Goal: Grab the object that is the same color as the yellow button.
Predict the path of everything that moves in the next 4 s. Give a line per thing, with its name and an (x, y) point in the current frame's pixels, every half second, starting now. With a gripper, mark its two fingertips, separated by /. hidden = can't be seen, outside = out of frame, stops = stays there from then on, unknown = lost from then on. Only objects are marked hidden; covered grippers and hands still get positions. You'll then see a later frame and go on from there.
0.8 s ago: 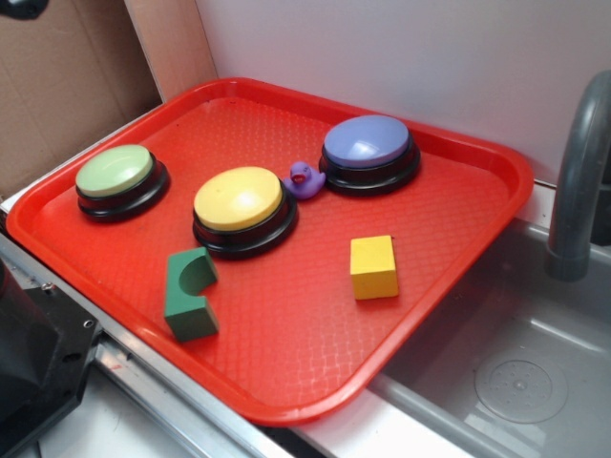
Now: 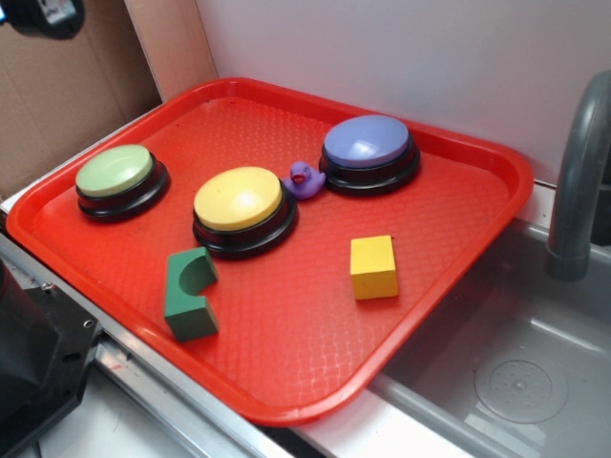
yellow block: (373, 267) (373, 267) (373, 267) (373, 267) (373, 267) (378, 266) (367, 248) (312, 185) (264, 130)
robot's right gripper: (5, 24)/(61, 33) (102, 83)/(189, 86) (220, 164)/(316, 152) (313, 239)/(404, 216) (341, 267)/(427, 247) (349, 293)/(430, 273) (357, 284)/(419, 269) (302, 208)/(366, 201) (211, 103)/(274, 107)

